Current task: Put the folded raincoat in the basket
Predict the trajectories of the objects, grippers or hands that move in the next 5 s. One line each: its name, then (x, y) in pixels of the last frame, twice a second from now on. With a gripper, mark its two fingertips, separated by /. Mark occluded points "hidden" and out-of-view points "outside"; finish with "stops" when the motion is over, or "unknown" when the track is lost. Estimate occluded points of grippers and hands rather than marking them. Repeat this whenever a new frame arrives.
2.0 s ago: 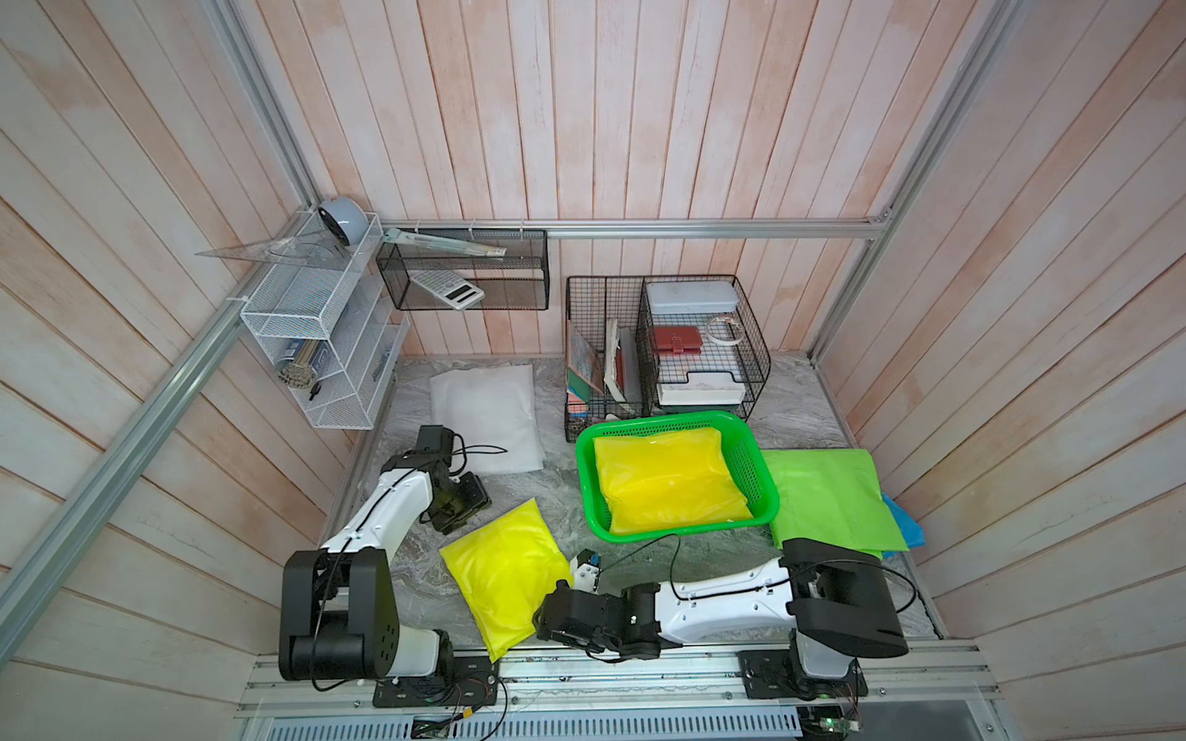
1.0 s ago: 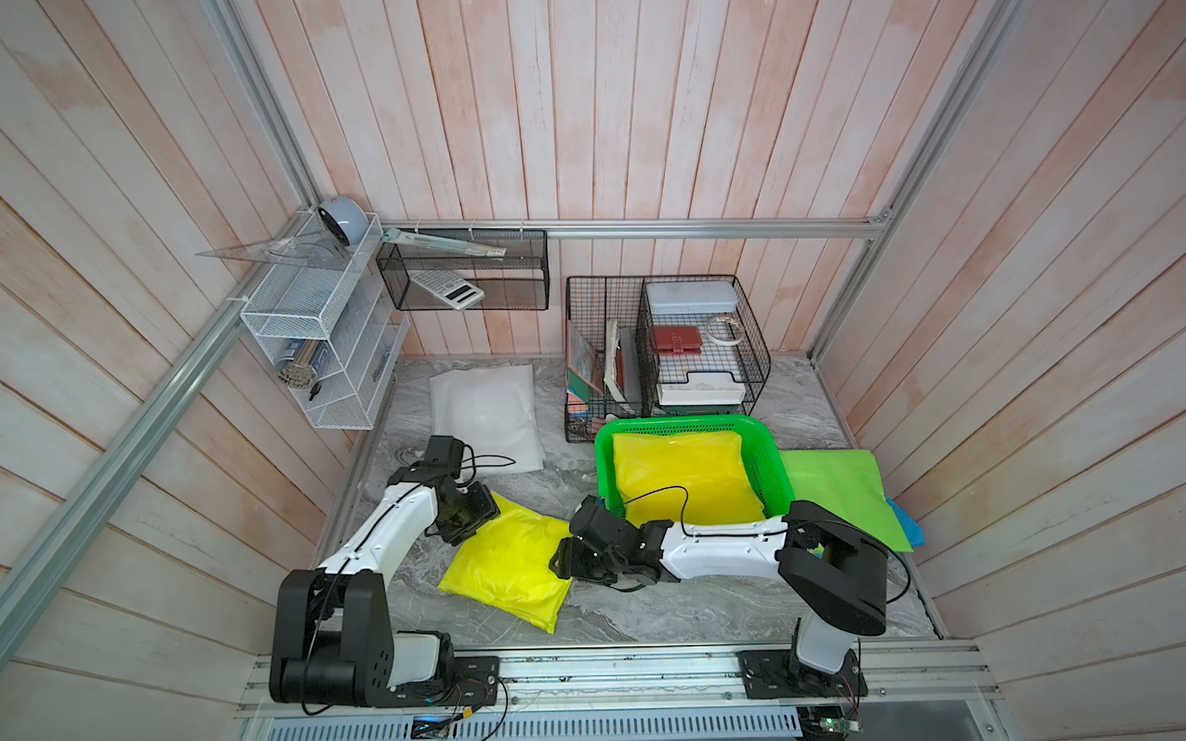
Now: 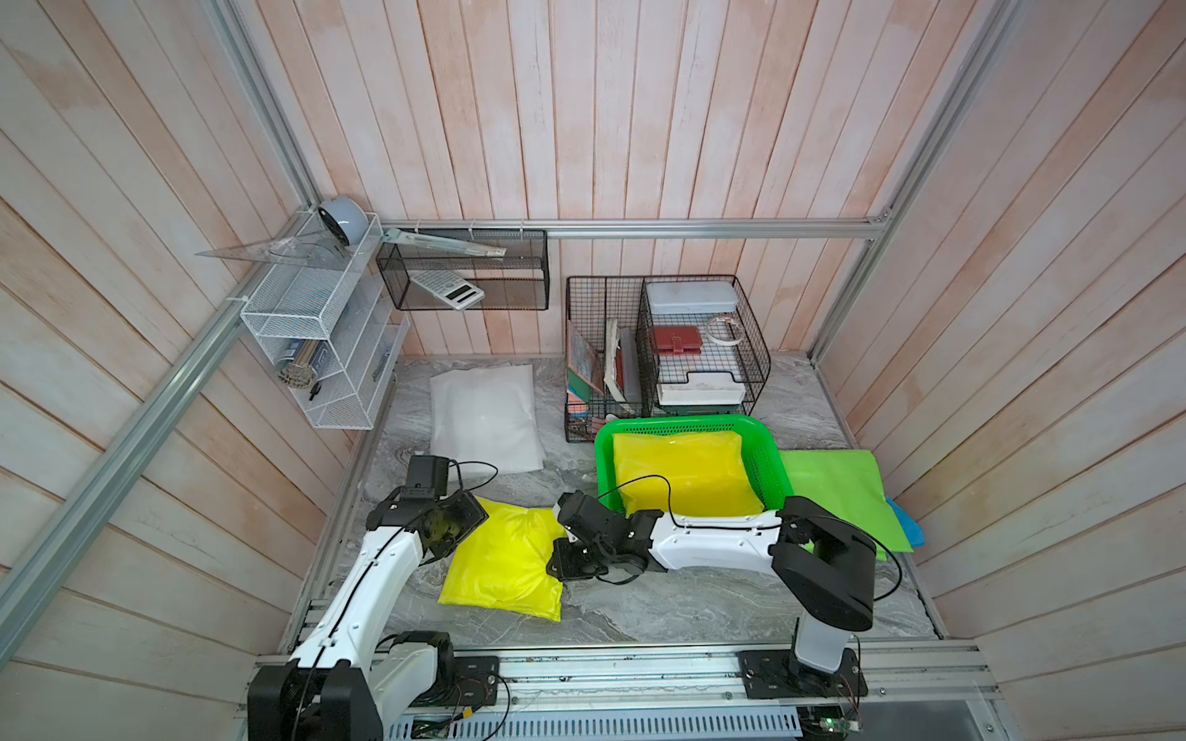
bright yellow folded raincoat: (506, 558) (545, 534) (574, 534) (576, 538) (576, 529) (574, 485) (651, 454) (680, 463) (690, 474) stops
robot's left gripper: (462, 533)/(484, 513) (481, 533)/(499, 513) (510, 552)/(526, 533) (524, 551)/(535, 538) (527, 541)/(527, 540) (518, 489)/(519, 488) (608, 444)/(610, 443) (644, 452)/(645, 452) (642, 461)/(649, 458) (615, 448)/(647, 438) (505, 494)/(542, 480)
robot's right gripper: (547, 570)/(553, 570) (582, 533)/(587, 531) (606, 524)/(611, 523) (607, 527)/(611, 526) (606, 525)/(610, 524) (615, 478)/(619, 478) (703, 451)/(707, 452) (730, 457)/(735, 459) (727, 469)/(746, 474) (737, 449)/(766, 454) (697, 480)/(717, 480)

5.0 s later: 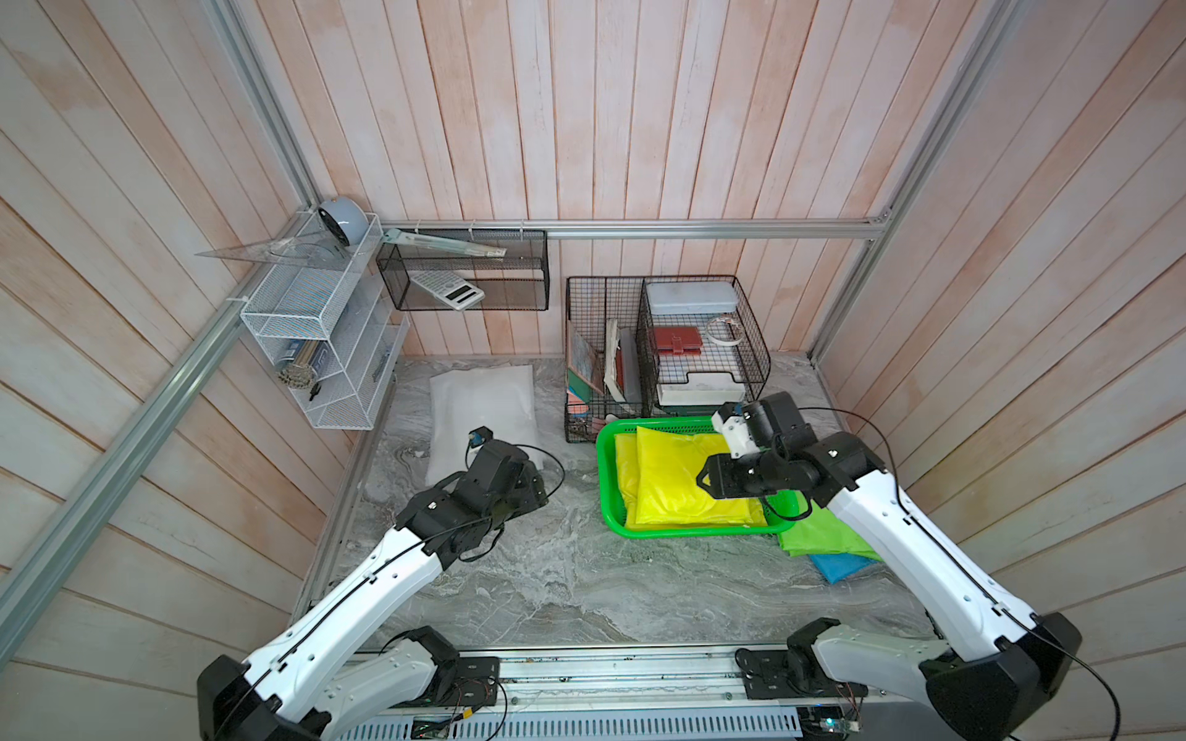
white folded raincoat: (484, 422) (484, 422) (484, 422) (482, 428) (493, 462) (513, 502) (513, 502) (500, 530) (498, 545) stops
robot's left gripper: (505, 494)/(542, 480) (477, 480)/(504, 465) (485, 440)/(504, 430) (478, 468)/(496, 457) (509, 517)/(529, 505) (491, 472)/(516, 452) (467, 460)/(490, 443) (452, 504)/(477, 485) (443, 547)/(469, 521) (458, 503)/(480, 483) (460, 527)/(481, 508)
robot's right gripper: (697, 480)/(717, 480) (637, 502)/(657, 498) (663, 503)/(685, 499) (663, 504)/(685, 499) (663, 508)/(685, 506) (655, 530)/(677, 528) (597, 587)/(623, 579) (548, 585)/(574, 577) (536, 561)/(563, 557) (546, 508)/(573, 499) (562, 577)/(594, 568)

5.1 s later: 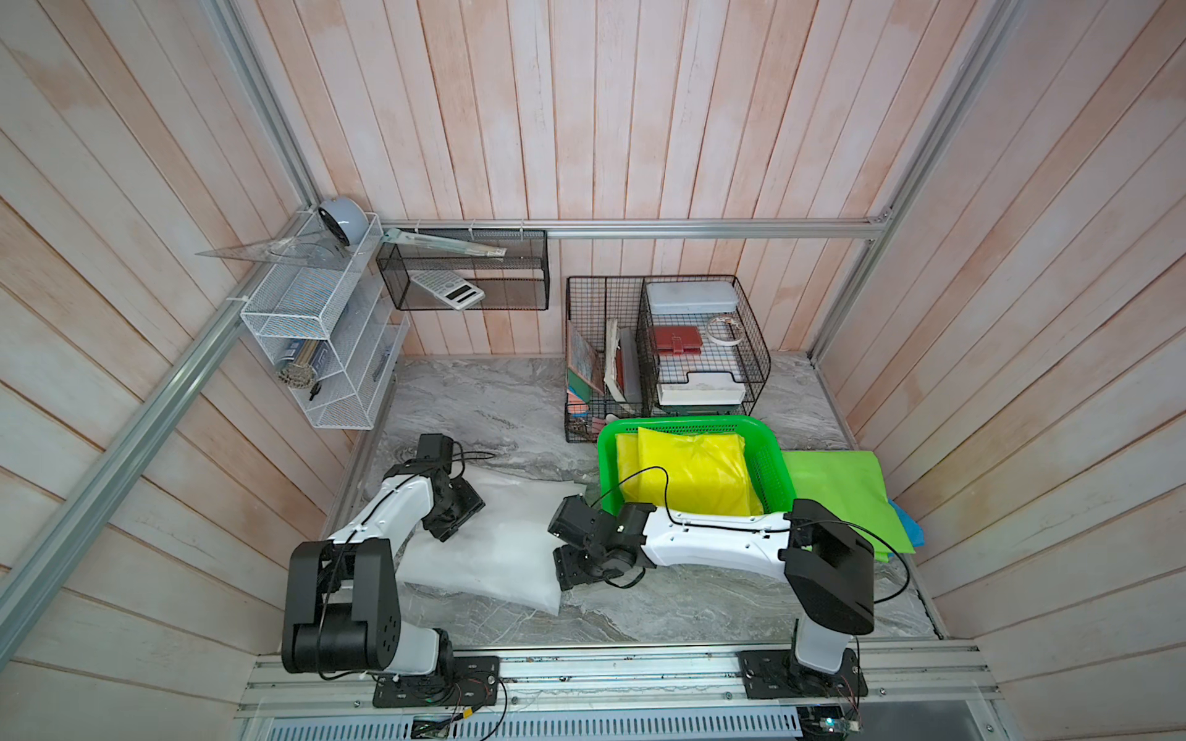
white folded raincoat: (493, 539) (470, 535) (469, 536) (474, 537) (500, 534) (526, 530) (547, 527) (547, 524) (547, 516) (549, 485) (642, 457)
robot's left gripper: (456, 528)/(477, 509) (432, 535)/(453, 514) (432, 536)/(453, 516) (436, 529)/(458, 506) (451, 520)/(472, 496) (462, 532)/(482, 507) (465, 552)/(489, 529) (479, 534)/(492, 521) (483, 534)/(484, 533) (475, 497)/(475, 496) (574, 456)/(575, 455)
robot's right gripper: (557, 576)/(590, 569) (529, 550)/(560, 548) (519, 530)/(543, 534) (529, 532)/(533, 533) (557, 516)/(561, 515) (590, 509)/(595, 508) (598, 505)/(602, 504) (599, 504)/(603, 503) (596, 503)/(600, 502) (600, 470)/(604, 469) (699, 447)/(704, 447)

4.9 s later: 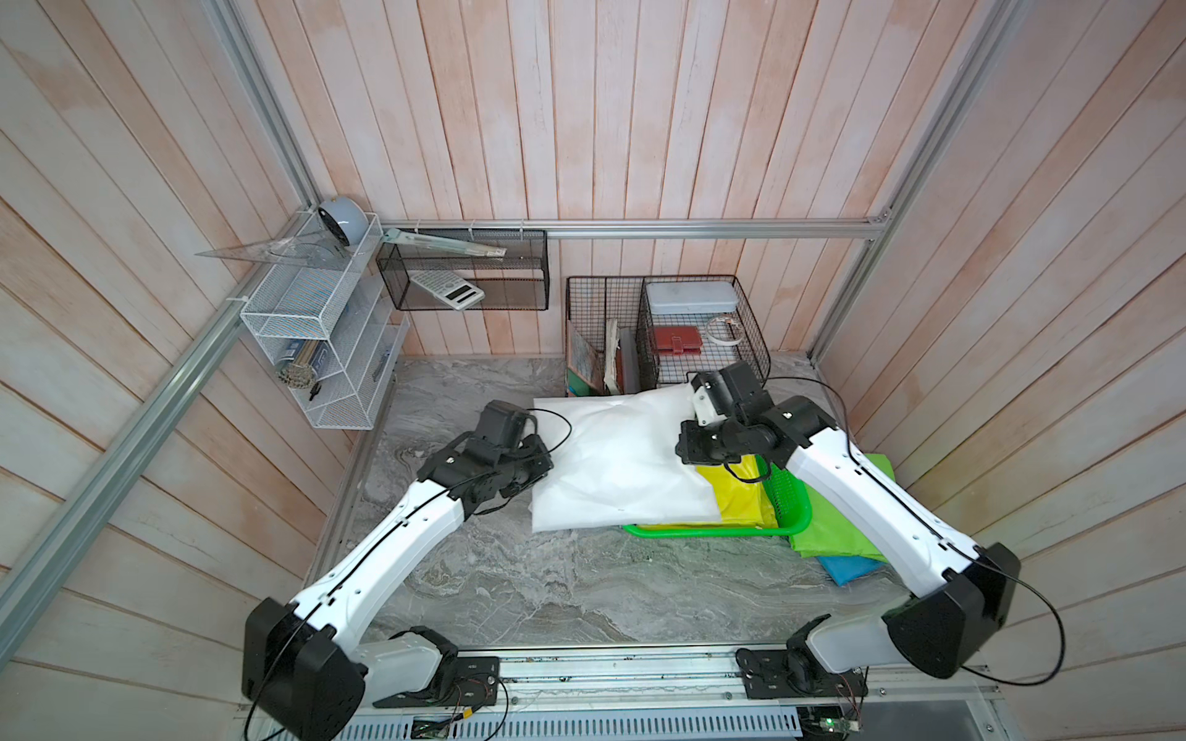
green plastic basket: (710, 478) (710, 478) (710, 478) (710, 478) (710, 478) (710, 478) (710, 478) (690, 479) (595, 489) (573, 491) (573, 491)
white folded raincoat: (623, 459) (717, 448) (725, 471) (721, 478) (723, 478) (723, 478) (723, 478) (703, 479) (606, 484) (582, 487) (582, 487)
robot's left gripper: (547, 463)/(548, 462) (647, 443)/(648, 443) (658, 464)/(659, 463) (652, 469)/(653, 468) (635, 472)/(661, 465) (619, 451)/(646, 444) (604, 473)/(629, 467) (597, 487)/(605, 485) (488, 502)/(505, 495) (465, 485)/(484, 475) (463, 505)/(484, 494)
robot's right gripper: (675, 450)/(679, 450) (765, 447)/(770, 449) (772, 469)/(776, 470) (763, 474)/(768, 475) (759, 464)/(791, 470) (779, 453)/(807, 459) (766, 466)/(786, 471) (757, 463)/(784, 470) (763, 461)/(795, 470) (723, 467)/(748, 472) (766, 477)/(807, 483)

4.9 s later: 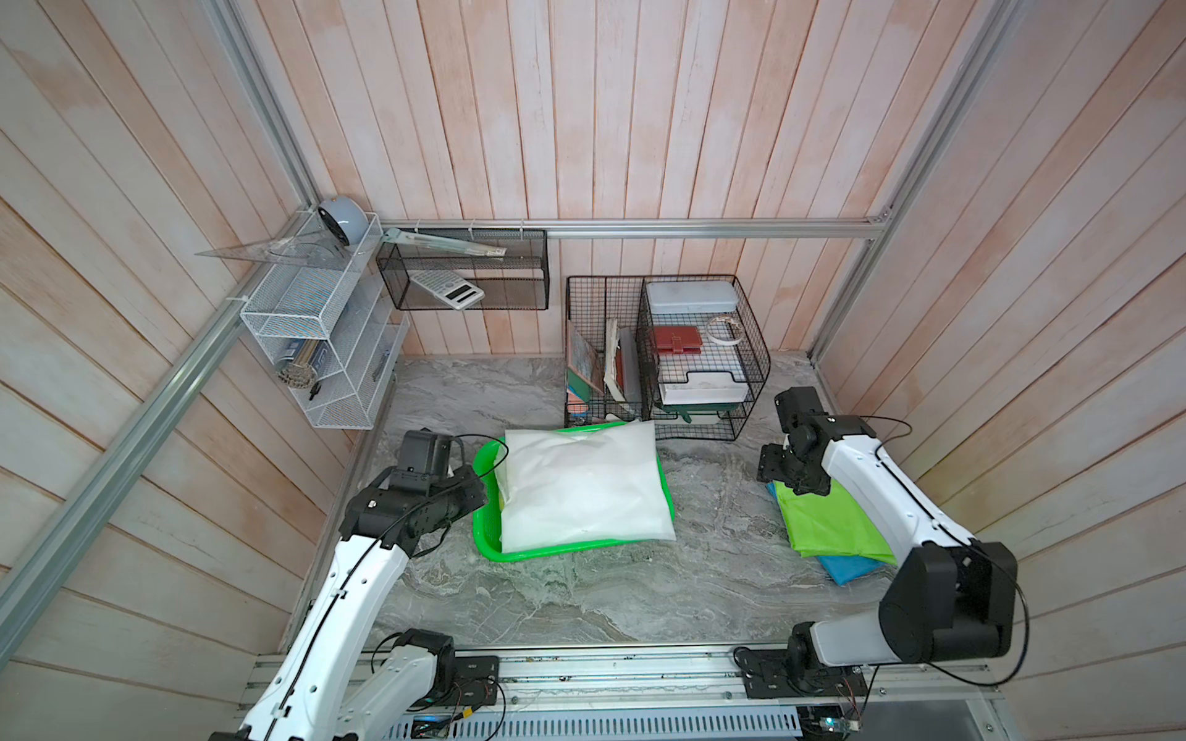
green plastic basket: (573, 491) (573, 491) (573, 491) (573, 491) (573, 491) (573, 491) (573, 491) (549, 488) (520, 485) (487, 484) (487, 484)
white folded raincoat: (582, 487) (582, 487) (582, 487) (582, 487) (582, 487) (582, 487) (582, 487) (559, 485) (531, 483) (502, 482) (502, 481)
lime green folded raincoat: (847, 504) (847, 504) (847, 504) (849, 506) (849, 506) (851, 506) (823, 508) (752, 521) (682, 533) (652, 532) (652, 532)
robot's left gripper: (464, 498)/(484, 486) (468, 515)/(488, 504) (470, 514)/(491, 504) (469, 515)/(492, 504) (469, 515)/(491, 504) (469, 515)/(491, 504) (468, 515)/(490, 504) (467, 515)/(490, 504) (464, 514)/(487, 503) (483, 519)/(505, 508) (563, 568)/(588, 562)
robot's right gripper: (767, 476)/(805, 484) (765, 491)/(805, 489) (772, 503)/(795, 500) (776, 498)/(778, 498) (767, 505)/(794, 504) (786, 508)/(789, 507) (761, 500)/(763, 500) (675, 531)/(676, 531) (621, 532)/(622, 532) (603, 519)/(626, 517) (710, 513)/(736, 525)

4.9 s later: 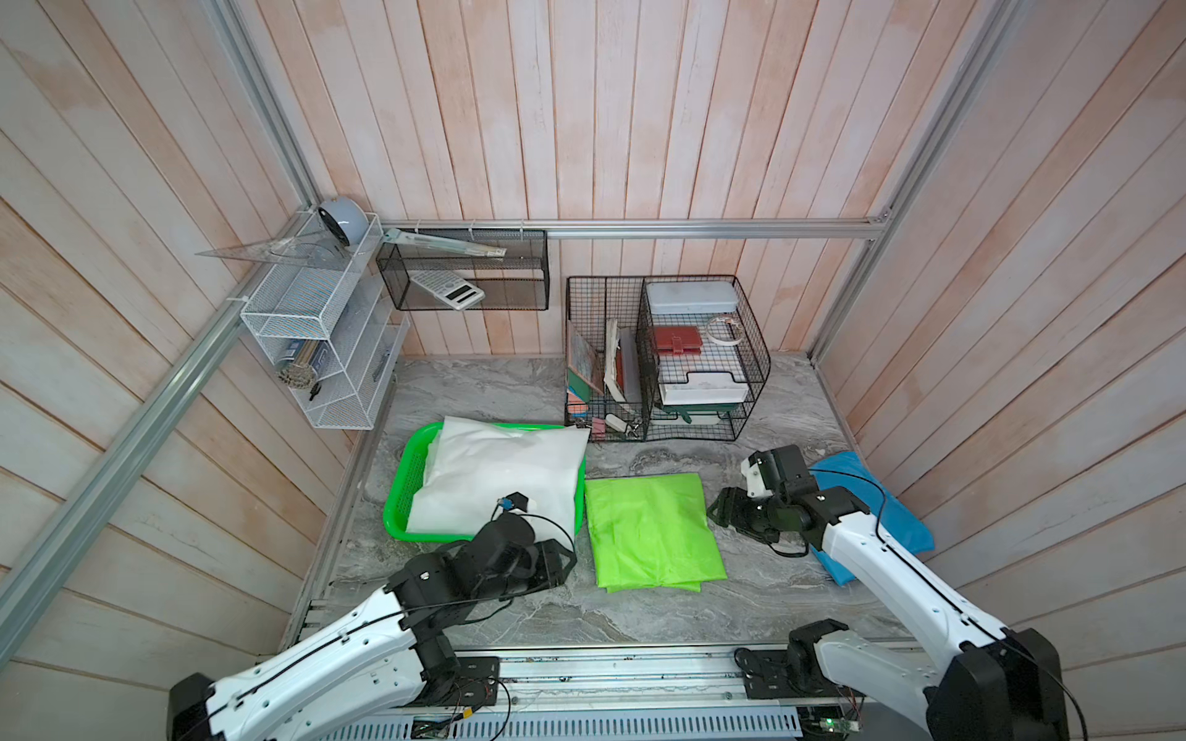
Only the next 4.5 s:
lime green folded raincoat: (652, 532) (652, 532) (652, 532) (652, 528) (655, 529) (665, 527) (654, 492) (564, 459) (511, 458) (500, 464)
robot's left gripper: (552, 565)/(575, 558) (581, 564)/(609, 557) (587, 559)/(611, 552) (600, 550)/(618, 544) (605, 547)/(613, 545) (620, 547)/(622, 547) (620, 514)/(622, 514) (508, 468)/(509, 467) (462, 488)/(463, 487) (456, 495)/(458, 494)
robot's right gripper: (707, 512)/(733, 523) (698, 522)/(722, 533) (694, 534)/(718, 547) (690, 534)/(712, 547) (697, 541)/(701, 544) (708, 535)/(710, 536) (715, 503)/(717, 504) (609, 453)/(611, 454) (552, 459)/(554, 460) (544, 468)/(546, 469)

